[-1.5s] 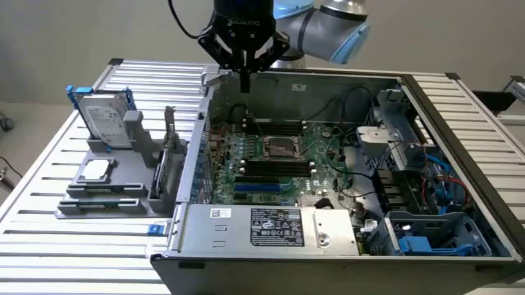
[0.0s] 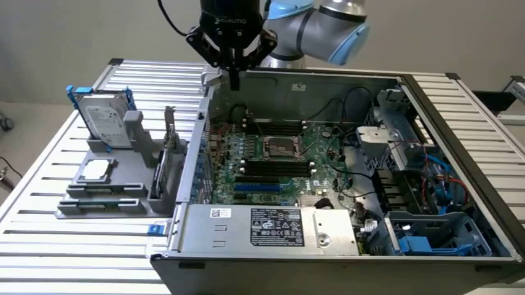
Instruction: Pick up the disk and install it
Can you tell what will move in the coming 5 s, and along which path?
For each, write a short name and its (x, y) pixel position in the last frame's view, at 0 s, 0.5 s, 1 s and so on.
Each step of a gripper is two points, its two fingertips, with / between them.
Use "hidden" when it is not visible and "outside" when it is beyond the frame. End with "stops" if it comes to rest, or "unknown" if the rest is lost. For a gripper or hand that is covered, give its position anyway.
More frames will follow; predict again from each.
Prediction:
gripper: (237, 92)/(236, 92) (223, 89)/(223, 89) (210, 86)/(210, 86) (197, 84)/(197, 84) (184, 82)/(184, 82) (174, 80)/(174, 80) (167, 77)/(167, 77) (158, 75)/(158, 75) (148, 74)/(147, 74) (137, 73)/(137, 73) (126, 73)/(126, 73)

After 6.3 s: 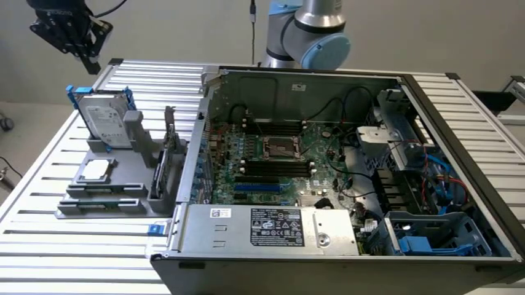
gripper: (97, 75)/(97, 75) (89, 75)/(89, 75) (88, 75)/(87, 75) stops

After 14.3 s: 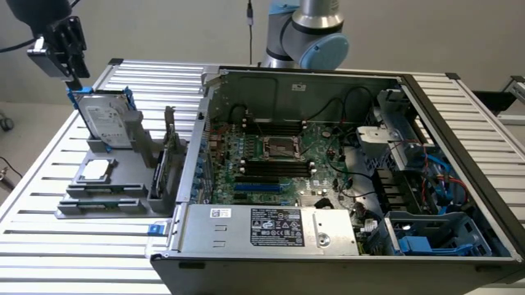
gripper: (86, 80)/(80, 93) (87, 84)/(81, 97) (89, 88)/(83, 101) (91, 92)/(85, 105) (92, 96)/(86, 109) (94, 100)/(88, 113) stops

